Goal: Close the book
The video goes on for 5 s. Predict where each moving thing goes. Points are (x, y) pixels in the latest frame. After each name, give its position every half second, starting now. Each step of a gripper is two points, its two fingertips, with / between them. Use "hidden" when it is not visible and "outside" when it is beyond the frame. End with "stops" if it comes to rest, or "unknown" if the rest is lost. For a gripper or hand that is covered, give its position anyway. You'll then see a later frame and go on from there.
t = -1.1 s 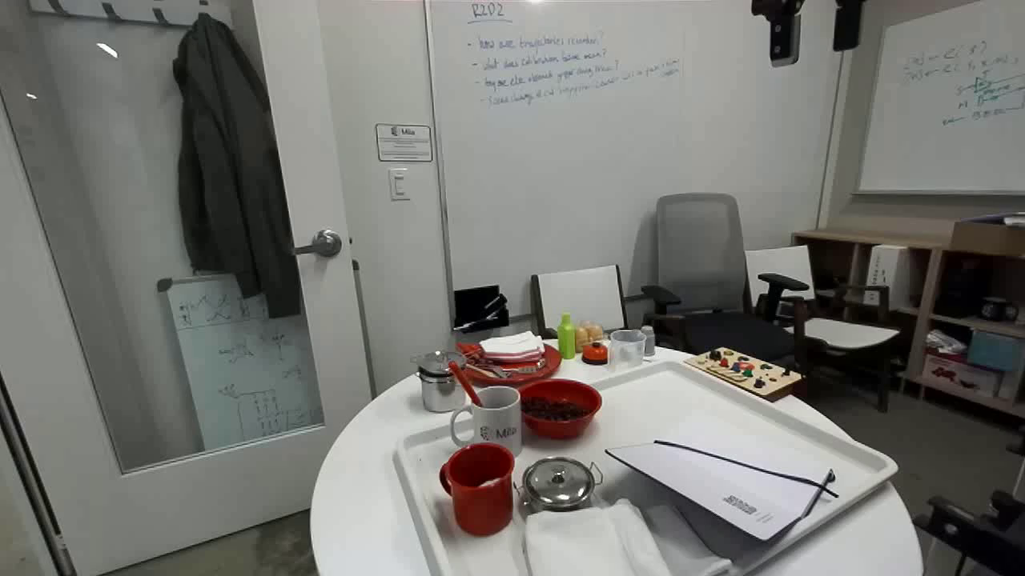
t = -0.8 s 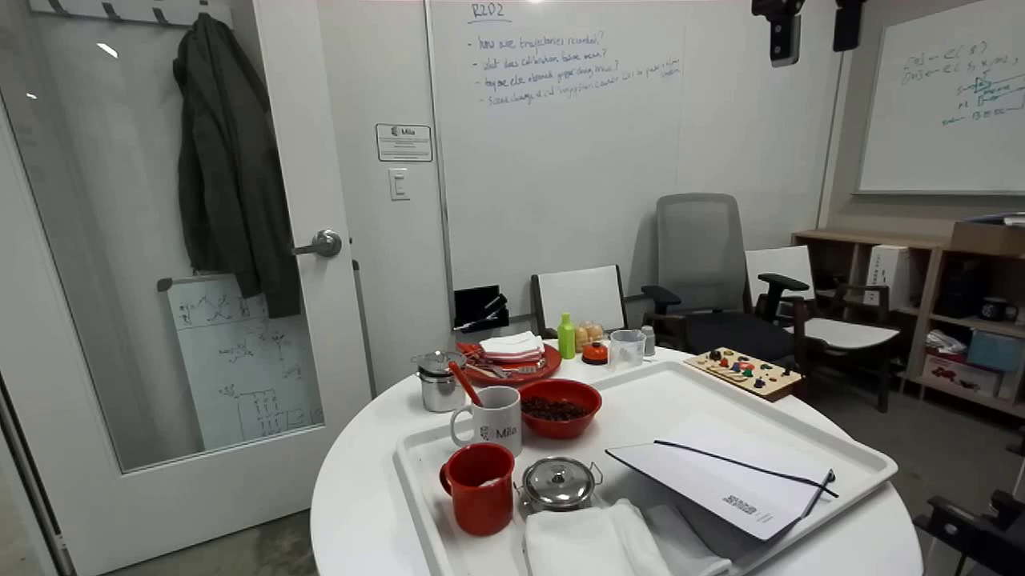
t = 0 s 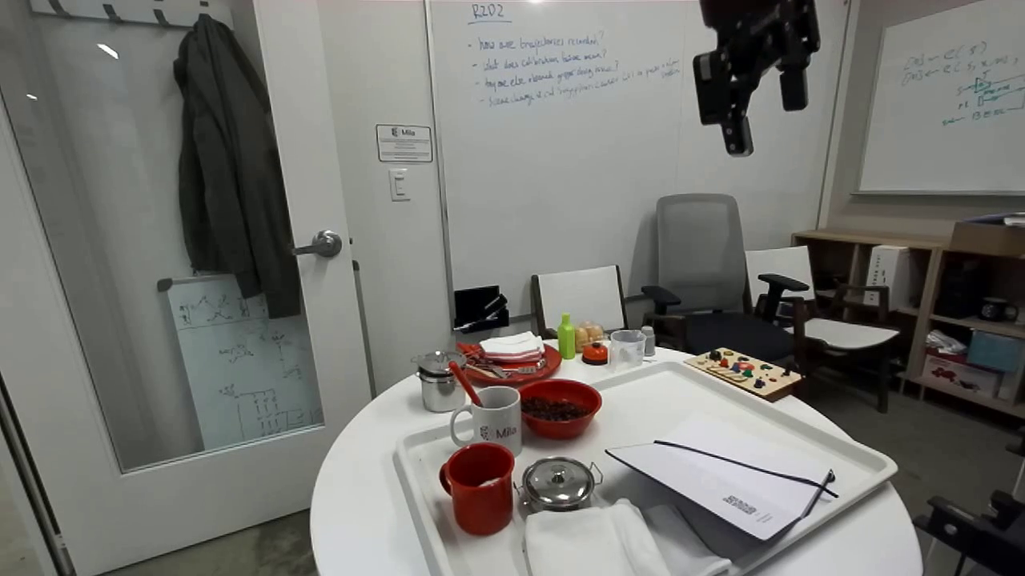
gripper: (796, 108)/(745, 151) (746, 216)/(714, 272) (730, 261)/(702, 317) (717, 273)/(695, 334) (699, 341)/(685, 410) (688, 388)/(672, 456) (673, 412)/(657, 480) (674, 427)/(659, 494) (683, 428)/(669, 495) (688, 428)/(675, 494) (685, 415)/(671, 479)

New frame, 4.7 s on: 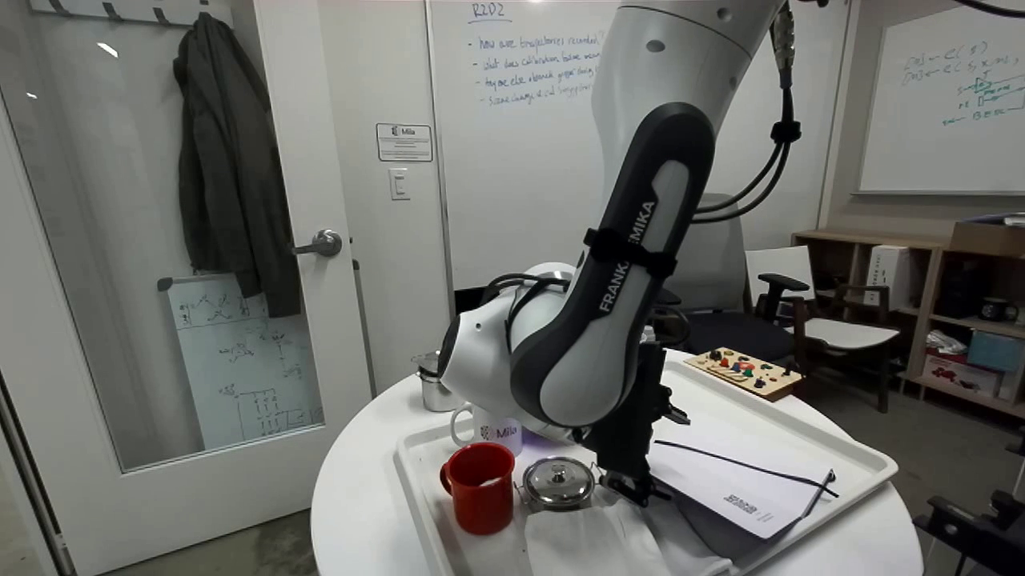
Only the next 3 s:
navy blue notebook: (724, 474) (727, 469) (731, 465) (733, 457) (734, 449) (739, 444) (742, 459)
gripper: (686, 424)/(673, 490) (686, 410)/(671, 474) (705, 382)/(684, 443) (758, 366)/(731, 426) (794, 361)/(763, 421) (811, 361)/(778, 421) (824, 355)/(787, 413)

